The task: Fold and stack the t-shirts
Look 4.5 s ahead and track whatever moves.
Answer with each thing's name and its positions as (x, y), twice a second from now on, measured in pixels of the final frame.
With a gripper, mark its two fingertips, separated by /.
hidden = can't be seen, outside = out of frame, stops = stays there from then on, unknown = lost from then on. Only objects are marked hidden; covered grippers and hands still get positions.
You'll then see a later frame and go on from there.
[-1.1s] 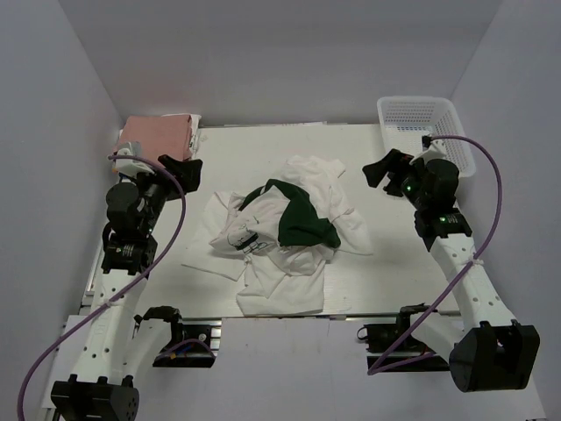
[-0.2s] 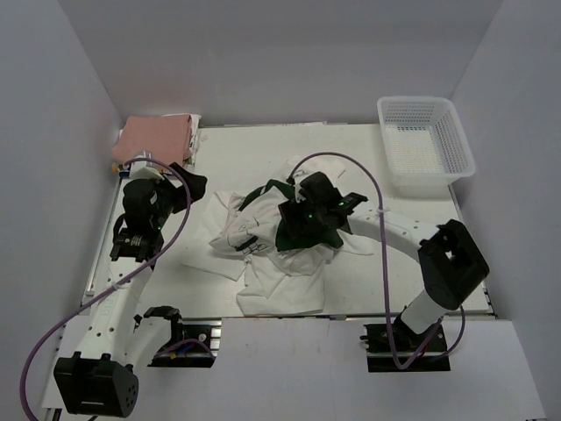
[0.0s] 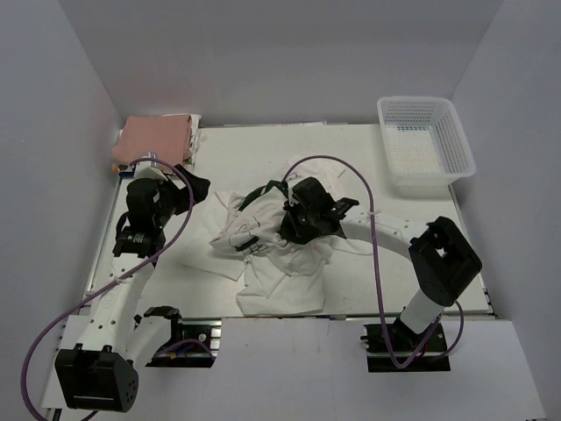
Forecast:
green and white t-shirt: (270, 219) (274, 173) (294, 101) (309, 101) (291, 174) (286, 203) (283, 193) (297, 111) (369, 103) (440, 112)
white t-shirt with red print: (309, 209) (305, 192) (313, 147) (318, 153) (302, 202) (302, 205) (302, 205) stops
robot's left gripper: (186, 192)/(208, 181) (192, 196)/(214, 186) (192, 197)/(214, 186) (193, 199)/(215, 188) (191, 200)/(213, 188) (190, 204)/(212, 191) (192, 207)/(213, 194) (192, 207)/(214, 194) (193, 208)/(214, 195) (193, 214)/(214, 199)
robot's right gripper: (291, 228)/(292, 227) (286, 141)/(288, 140) (324, 50)/(326, 50) (328, 28)/(330, 28) (286, 133)/(314, 118) (263, 169)/(285, 157) (265, 196)/(265, 196) (295, 80)/(297, 79) (421, 10)/(424, 10) (445, 82)/(447, 82)

